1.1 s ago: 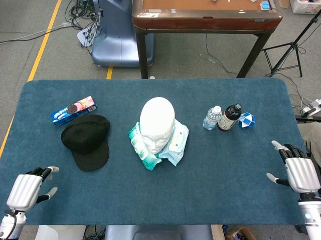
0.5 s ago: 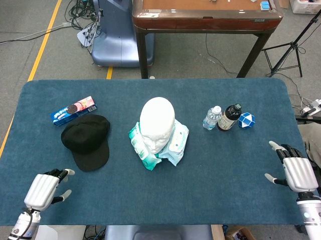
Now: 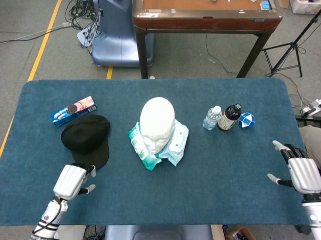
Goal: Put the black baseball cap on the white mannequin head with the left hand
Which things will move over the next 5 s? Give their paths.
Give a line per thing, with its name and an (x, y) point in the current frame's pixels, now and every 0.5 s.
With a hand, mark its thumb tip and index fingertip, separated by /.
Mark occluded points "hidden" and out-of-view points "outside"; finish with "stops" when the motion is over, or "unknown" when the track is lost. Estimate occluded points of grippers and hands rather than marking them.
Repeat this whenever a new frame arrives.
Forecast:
black baseball cap: (86, 140) (86, 140) (86, 140) (86, 140) (85, 139) (82, 133) (75, 125) (74, 121) (73, 117) stops
left robot hand: (94, 185)/(94, 175) (104, 179)/(102, 173) (102, 173)/(101, 167) (99, 172)/(98, 165) (94, 169)/(94, 162) (87, 164)/(86, 155) (77, 156)/(77, 143) (74, 149)/(72, 137) (71, 143)/(68, 134) (70, 141)/(68, 134) (70, 139)/(69, 133)

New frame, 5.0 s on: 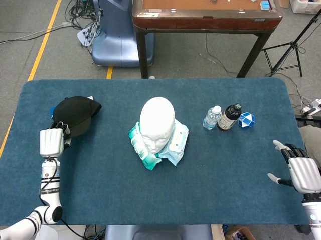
black baseball cap: (75, 116) (76, 115) (71, 112) (67, 106) (77, 97) (126, 106) (149, 113) (157, 120) (158, 125) stops
left robot hand: (70, 139)/(69, 133) (66, 134)/(65, 130) (56, 131)/(55, 126) (49, 129)/(47, 123) (61, 124)/(59, 119) (109, 137)/(110, 131) (141, 147)/(146, 140) (151, 151)/(157, 143) (148, 152)/(156, 142) (127, 155)/(136, 136) (93, 160)/(97, 134)
right robot hand: (268, 174)/(274, 141) (268, 174)/(274, 142) (268, 175)/(273, 142) (268, 175)/(273, 142) (269, 174)/(275, 141) (271, 173)/(278, 140) (273, 173)/(281, 140) (274, 173)/(281, 140) (274, 173)/(281, 140) (273, 173)/(280, 140) (271, 173)/(278, 140)

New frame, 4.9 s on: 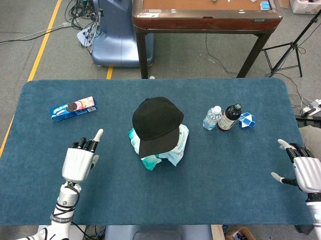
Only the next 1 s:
left robot hand: (97, 157)/(102, 130) (76, 173)/(79, 150) (55, 190)/(55, 170)

